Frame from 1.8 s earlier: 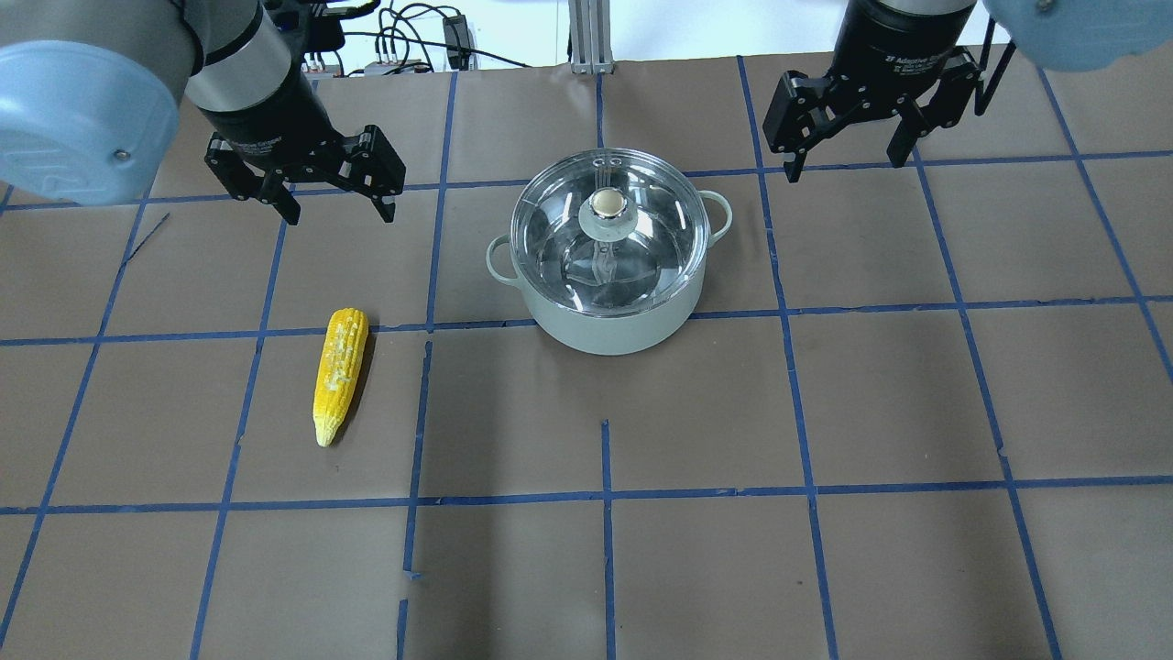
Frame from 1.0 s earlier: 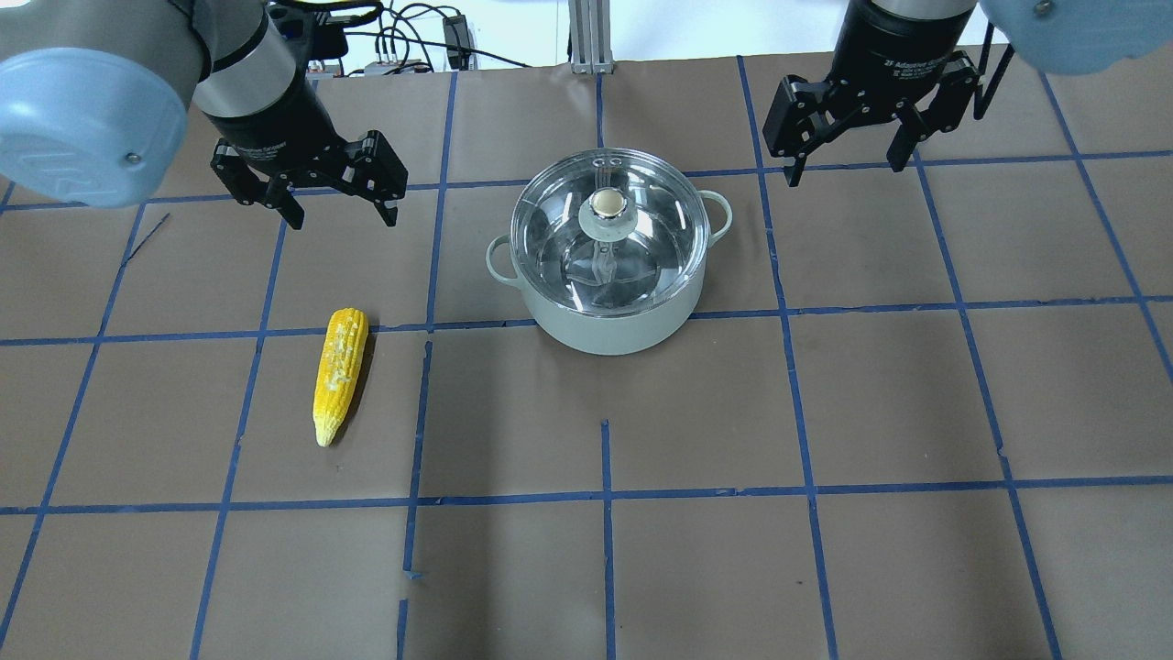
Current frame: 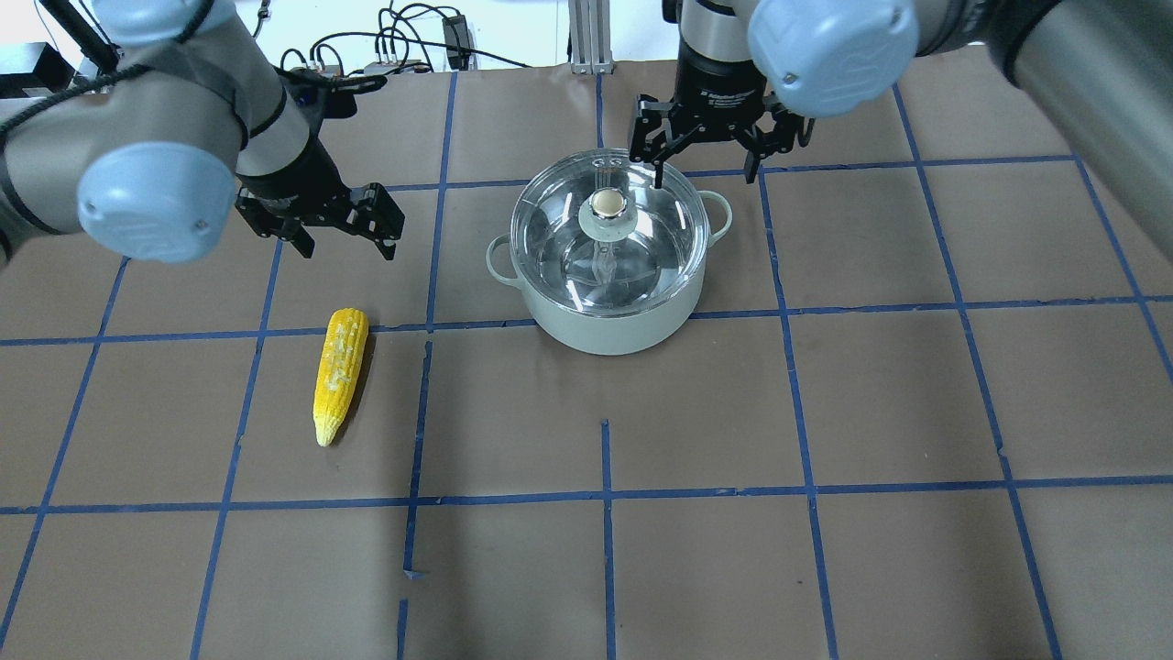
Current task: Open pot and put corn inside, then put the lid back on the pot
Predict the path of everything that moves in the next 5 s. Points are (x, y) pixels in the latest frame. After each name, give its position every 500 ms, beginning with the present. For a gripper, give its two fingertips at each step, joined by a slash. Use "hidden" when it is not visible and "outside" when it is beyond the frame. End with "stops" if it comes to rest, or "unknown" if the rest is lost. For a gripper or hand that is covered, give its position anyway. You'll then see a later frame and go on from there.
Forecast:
glass pot lid with knob: (609, 229) (609, 229) (609, 229) (609, 229) (615, 217) (670, 188) (790, 168) (843, 192) (863, 209) (855, 206) (853, 198)
yellow corn cob: (339, 374) (339, 374) (339, 374) (339, 374) (340, 377) (336, 376) (328, 350) (346, 291) (445, 242) (547, 222) (578, 211)
robot's left gripper: (317, 257)/(391, 258) (312, 302)/(378, 308) (306, 315)/(368, 326) (316, 322)/(374, 336) (320, 326)/(374, 339) (340, 337)/(362, 342) (315, 308)/(325, 310) (299, 244)/(310, 244) (437, 194)/(448, 193) (536, 176)/(546, 174) (564, 166)/(574, 164)
robot's right gripper: (652, 185)/(735, 182) (595, 207)/(672, 205) (570, 215)/(644, 216) (574, 218)/(637, 218) (587, 209)/(628, 209) (636, 164)/(679, 162) (792, 146)/(835, 142) (851, 178)/(891, 173) (849, 194)/(887, 189) (841, 192)/(878, 188) (841, 184)/(878, 178)

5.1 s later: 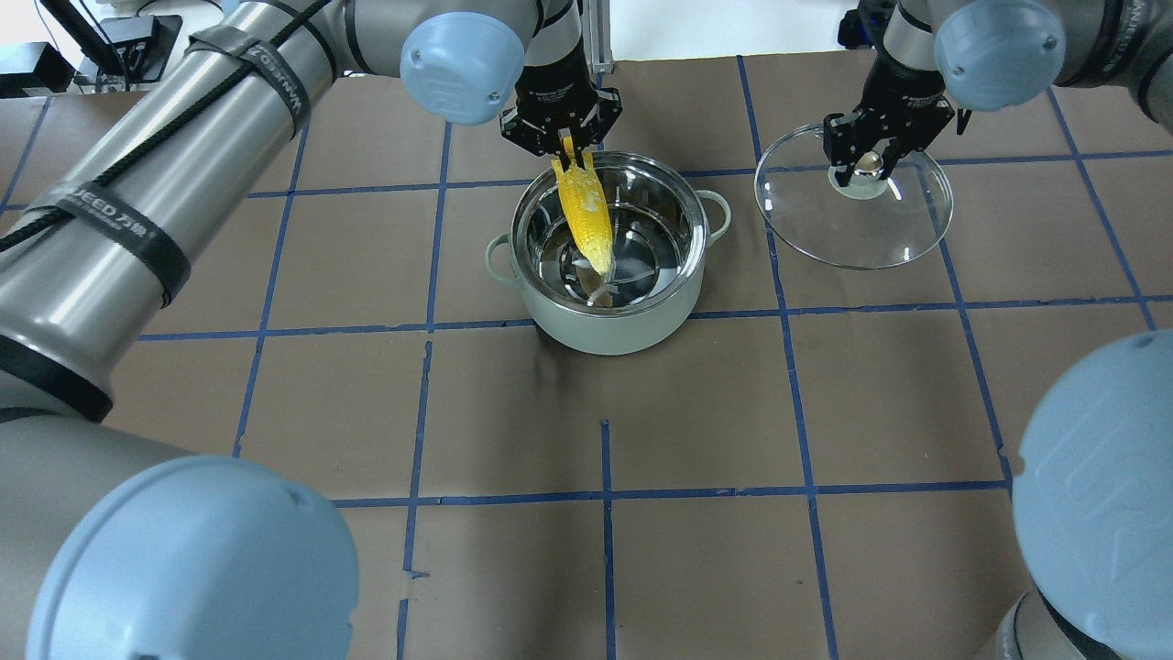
glass pot lid with knob: (852, 196) (852, 198) (852, 198) (854, 186) (830, 147) (706, 171) (670, 189) (634, 206) (608, 219) stops
yellow corn cob: (583, 209) (604, 216) (606, 234) (604, 247) stops
robot's left gripper: (567, 166)/(577, 164) (587, 171)/(597, 169) (570, 178)/(623, 166) (547, 171)/(617, 158) (433, 140)/(508, 136) (328, 186)/(409, 185) (270, 208)/(353, 205) (270, 227)/(354, 218) (269, 223)/(353, 213) (270, 227)/(353, 217) (261, 217)/(344, 206)
robot's right gripper: (841, 184)/(878, 178) (840, 186)/(876, 179) (840, 186)/(876, 180) (841, 176)/(878, 169) (824, 130)/(865, 122) (684, 155)/(728, 150) (607, 196)/(649, 195) (592, 200)/(633, 200) (589, 200)/(629, 201) (588, 204)/(628, 205) (586, 209)/(625, 210)

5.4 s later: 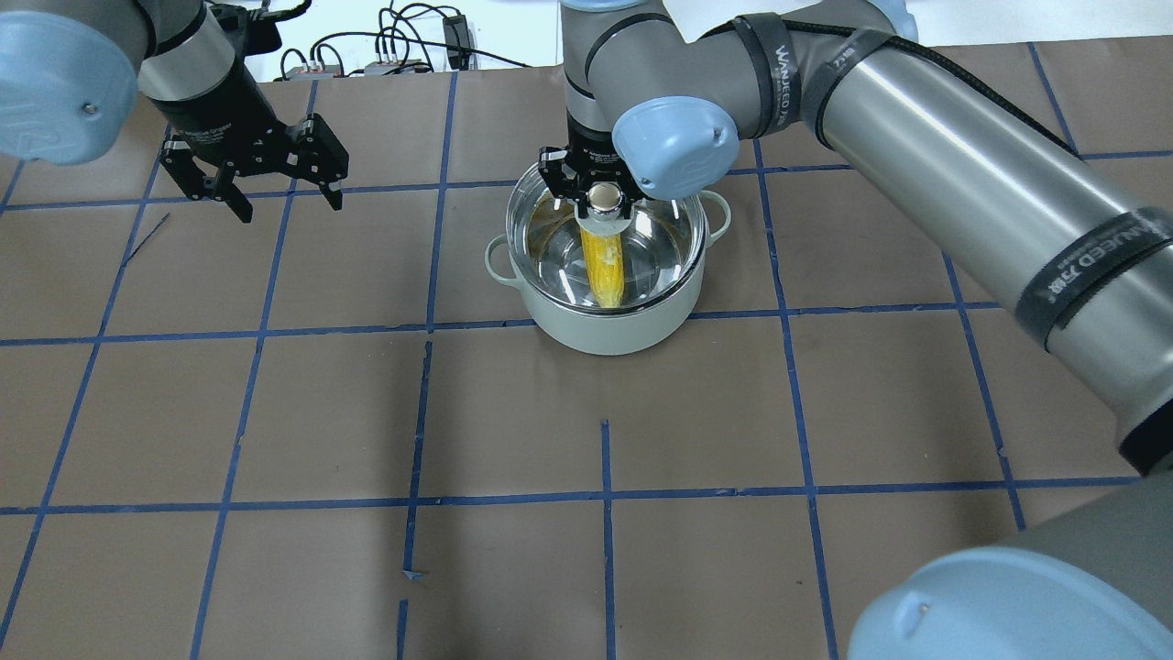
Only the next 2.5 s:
robot's right gripper: (584, 212)/(624, 214) (587, 219)/(626, 220) (588, 223)/(628, 224) (580, 215)/(638, 216) (575, 189)/(649, 190) (647, 158)/(726, 148)

